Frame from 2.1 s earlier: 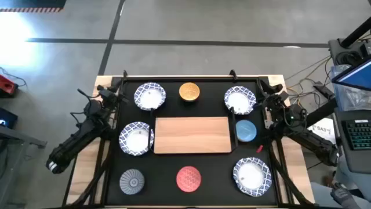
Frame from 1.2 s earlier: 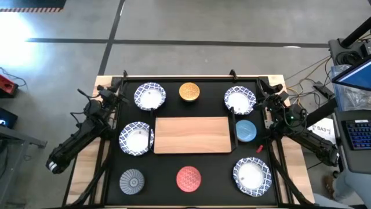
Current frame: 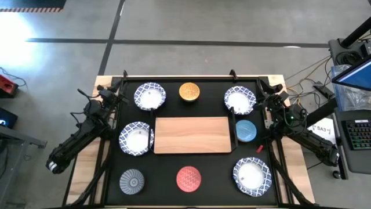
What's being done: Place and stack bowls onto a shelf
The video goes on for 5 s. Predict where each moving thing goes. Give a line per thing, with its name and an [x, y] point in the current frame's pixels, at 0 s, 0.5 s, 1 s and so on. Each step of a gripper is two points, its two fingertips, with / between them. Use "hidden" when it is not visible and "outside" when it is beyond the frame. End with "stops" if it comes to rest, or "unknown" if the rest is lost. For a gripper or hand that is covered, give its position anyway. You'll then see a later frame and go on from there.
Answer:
left gripper: [125, 77]/[130, 102] [125, 77]/[130, 102] [125, 77]/[130, 102] [125, 77]/[130, 102] [125, 77]/[130, 102] [125, 77]/[130, 102] [125, 77]/[130, 102] [125, 77]/[130, 102] [125, 77]/[130, 102] [126, 80]/[128, 102] [129, 84]/[128, 103]

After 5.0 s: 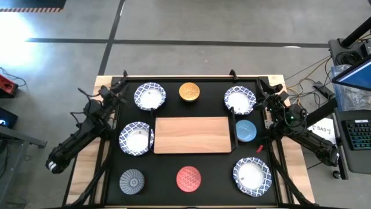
blue-and-white patterned bowl: [150, 96] [150, 96] [150, 96] [150, 96] [150, 96] [150, 96] [150, 96] [150, 96] [151, 96] [153, 92] [156, 86]
left gripper: [129, 84]/[128, 103] [133, 86]/[130, 104] [141, 96]/[137, 107] [144, 92]/[142, 102] [145, 88]/[143, 97] [145, 88]/[143, 96] [145, 89]/[143, 95] [146, 90]/[144, 95] [148, 91]/[147, 93] [149, 88]/[149, 90] [151, 82]/[150, 84]

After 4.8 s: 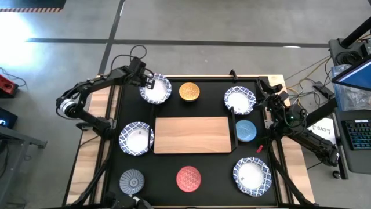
blue-and-white patterned bowl: [155, 89] [158, 82] [169, 89] [174, 107] [178, 124] [174, 135] [171, 138] [172, 138] stops
left gripper: [150, 84]/[150, 87] [152, 78]/[152, 81] [162, 86]/[161, 88] [165, 102]/[164, 104] [168, 118]/[166, 120] [165, 128]/[163, 130] [164, 131]/[162, 133] [165, 132]/[164, 133] [167, 130]/[164, 132] [169, 127]/[164, 130] [165, 126]/[159, 130]

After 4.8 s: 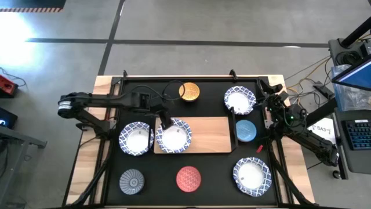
blue-and-white patterned bowl: [136, 138] [136, 138] [136, 138] [136, 138] [136, 138] [136, 138] [136, 138] [137, 137] [137, 138] [137, 137] [138, 123]
left gripper: [170, 125]/[163, 129] [158, 127]/[152, 130] [147, 128]/[140, 132] [140, 134]/[132, 137] [139, 144]/[130, 145] [138, 146]/[128, 143] [137, 148]/[127, 144] [134, 146]/[128, 144] [133, 147]/[129, 145] [132, 145]/[130, 144] [133, 134]/[130, 133]

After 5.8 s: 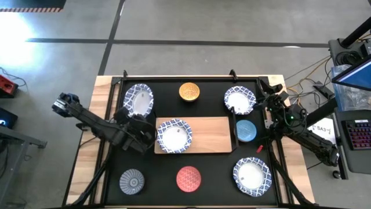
blue-and-white patterned bowl: [139, 102] [144, 101] [150, 101] [156, 100] [163, 103] [169, 107] [178, 118] [180, 123] [181, 125] [183, 127] [186, 133]
left gripper: [133, 117]/[131, 116] [138, 116]/[135, 115] [142, 115]/[140, 114] [147, 114]/[144, 113] [153, 116]/[151, 114] [158, 120]/[156, 118] [166, 130]/[164, 128] [168, 133]/[167, 132] [169, 135]/[168, 133] [170, 136]/[169, 134] [173, 140]/[171, 138]
right gripper: [253, 107]/[259, 78] [254, 105]/[260, 78] [256, 103]/[260, 78] [257, 102]/[261, 78] [260, 99]/[261, 78] [261, 98]/[260, 81] [256, 95]/[254, 85] [250, 94]/[250, 86] [240, 96]/[240, 89] [227, 109]/[227, 101] [220, 126]/[218, 118]

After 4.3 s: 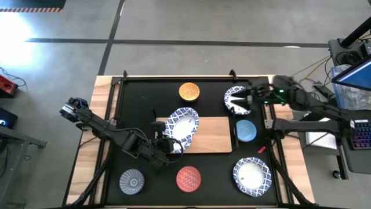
blue-and-white patterned bowl: [181, 125] [185, 131] [188, 137] [190, 141] [193, 142] [193, 143] [195, 141] [190, 137] [183, 133] [178, 132] [176, 133]
left gripper: [169, 135]/[168, 133] [172, 139]/[170, 137] [174, 143]/[173, 141] [176, 145]/[175, 143] [178, 145]/[177, 143] [179, 146]/[177, 143] [180, 144]/[179, 142] [175, 141]/[174, 138] [169, 137]/[168, 135] [164, 137]/[163, 134] [163, 138]/[162, 136]
right gripper: [230, 102]/[231, 95] [223, 119]/[222, 112] [216, 136]/[213, 129] [210, 148]/[206, 140] [205, 150]/[201, 144] [205, 149]/[203, 146] [207, 146]/[206, 144] [201, 144]/[200, 142] [192, 142]/[192, 140] [187, 142]/[186, 140] [185, 143]/[184, 141]

